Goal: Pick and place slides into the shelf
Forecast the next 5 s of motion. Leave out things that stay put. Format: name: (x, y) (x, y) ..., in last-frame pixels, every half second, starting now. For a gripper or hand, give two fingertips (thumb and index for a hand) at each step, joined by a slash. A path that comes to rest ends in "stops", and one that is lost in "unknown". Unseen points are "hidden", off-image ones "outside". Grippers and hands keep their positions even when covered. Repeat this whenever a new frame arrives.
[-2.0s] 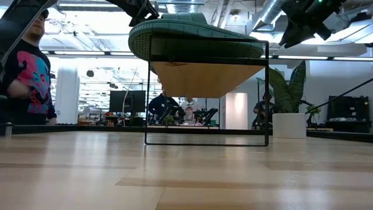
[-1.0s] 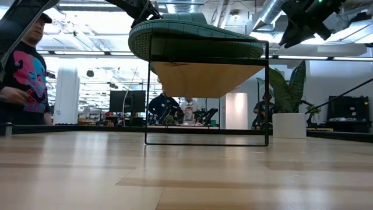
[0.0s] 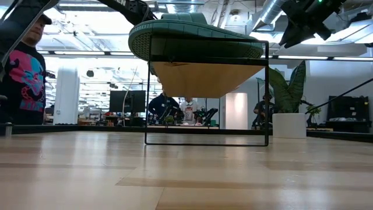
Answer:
hand on the left: outside outside (6, 99)/(5, 105) (5, 107)/(8, 110) (5, 109)/(8, 113) (5, 110)/(9, 114) (5, 110)/(9, 114) (5, 111)/(9, 115) (3, 113)/(6, 117) (4, 111)/(8, 115) (5, 111)/(9, 115)
robot's left gripper: (165, 83)/(165, 83) (165, 84)/(165, 84) (161, 70)/(161, 70) (147, 54)/(147, 54) (154, 58)/(154, 58) (158, 61)/(158, 61) (156, 63)/(156, 63) (162, 32)/(162, 32) (158, 15)/(158, 15) (153, 15)/(153, 15) (152, 16)/(152, 16)
robot's right gripper: (279, 45)/(284, 47) (279, 45)/(284, 47) (279, 45)/(284, 47) (280, 45)/(284, 47) (279, 45)/(284, 47) (279, 44)/(284, 47) (278, 52)/(282, 54) (253, 52)/(256, 56) (246, 56)/(248, 58) (244, 61)/(245, 63) (241, 78)/(242, 80)

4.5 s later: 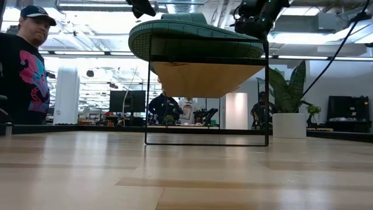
robot's left gripper: (153, 15)/(153, 15) (152, 16)/(152, 16) (152, 16)/(152, 16) (152, 16)/(152, 16) (152, 16)/(152, 16) (152, 16)/(152, 16) (152, 16)/(152, 16) (150, 15)/(150, 15) (150, 10)/(150, 10) stops
robot's right gripper: (244, 61)/(245, 63) (241, 78)/(242, 80) (240, 80)/(241, 81) (241, 83)/(242, 84) (238, 88)/(239, 88) (234, 87)/(236, 87) (239, 88)/(240, 88) (242, 63)/(244, 64) (244, 39)/(245, 43) (244, 47)/(245, 50) (251, 54)/(251, 57)

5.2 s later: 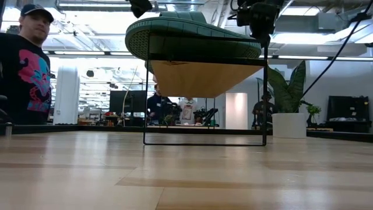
robot's left gripper: (150, 7)/(150, 7) (149, 7)/(149, 7) (149, 7)/(149, 7) (145, 7)/(145, 7) (134, 7)/(134, 7) (141, 39)/(141, 39) (144, 53)/(144, 53) (150, 68)/(150, 68) (153, 73)/(153, 73) (156, 74)/(156, 74) (158, 79)/(158, 79)
robot's right gripper: (251, 53)/(251, 57) (247, 59)/(247, 62) (241, 65)/(242, 67) (242, 64)/(243, 66) (250, 39)/(252, 41) (271, 41)/(275, 43) (274, 45)/(278, 46) stops

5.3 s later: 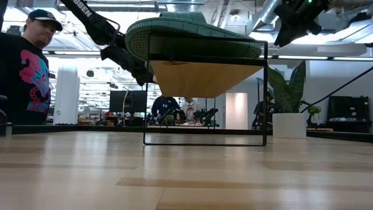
hand on the left: (3, 111)/(6, 116) (3, 111)/(6, 116) (3, 111)/(6, 116) outside outside outside outside outside outside (9, 68)/(4, 58) (16, 121)/(13, 125)
hand on the right: outside outside outside outside (44, 118)/(46, 122) (41, 118)/(43, 122) (38, 117)/(39, 122) (34, 116)/(34, 122) (53, 120)/(55, 124) (73, 124)/(76, 127) (76, 124)/(80, 127)
robot's left gripper: (159, 81)/(159, 81) (160, 81)/(160, 81) (157, 82)/(157, 82) (156, 66)/(156, 66) (148, 35)/(148, 35) (136, 28)/(136, 28) (128, 27)/(128, 27) (127, 26)/(127, 26) (128, 46)/(128, 46) (139, 61)/(139, 61) (150, 67)/(150, 67)
robot's right gripper: (275, 45)/(279, 46) (275, 45)/(279, 46) (275, 45)/(279, 46) (275, 45)/(279, 46) (275, 44)/(279, 45) (276, 33)/(279, 35) (261, 56)/(266, 59) (249, 58)/(254, 61) (250, 45)/(255, 48) (252, 42)/(257, 45) (253, 44)/(258, 47)

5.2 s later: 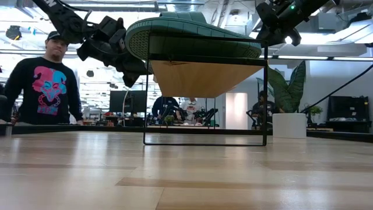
robot's left gripper: (151, 71)/(151, 71) (151, 74)/(151, 74) (151, 74)/(151, 74) (153, 70)/(153, 70) (151, 65)/(151, 65) (139, 32)/(139, 32) (137, 36)/(137, 36) stops
robot's right gripper: (253, 44)/(258, 47) (253, 44)/(258, 47) (253, 44)/(258, 47) (253, 44)/(258, 47) (254, 45)/(258, 48) (248, 63)/(253, 65) (242, 61)/(244, 65) (240, 69)/(242, 73) (239, 70)/(242, 74) (238, 68)/(240, 72) (236, 65)/(237, 69)

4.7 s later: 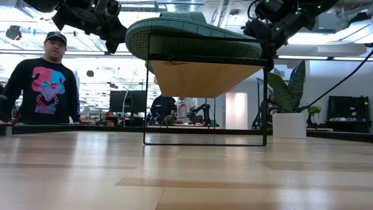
hand on the right: (75, 124)/(78, 127) outside outside outside outside (52, 122)/(57, 126) outside outside outside outside outside
robot's right gripper: (238, 67)/(239, 71) (235, 64)/(237, 68) (228, 54)/(230, 59) (233, 62)/(234, 64) (237, 64)/(238, 64) (240, 68)/(240, 68) (234, 71)/(234, 71) (234, 78)/(234, 78) (233, 77)/(233, 77) (240, 67)/(240, 67) (241, 67)/(241, 67)

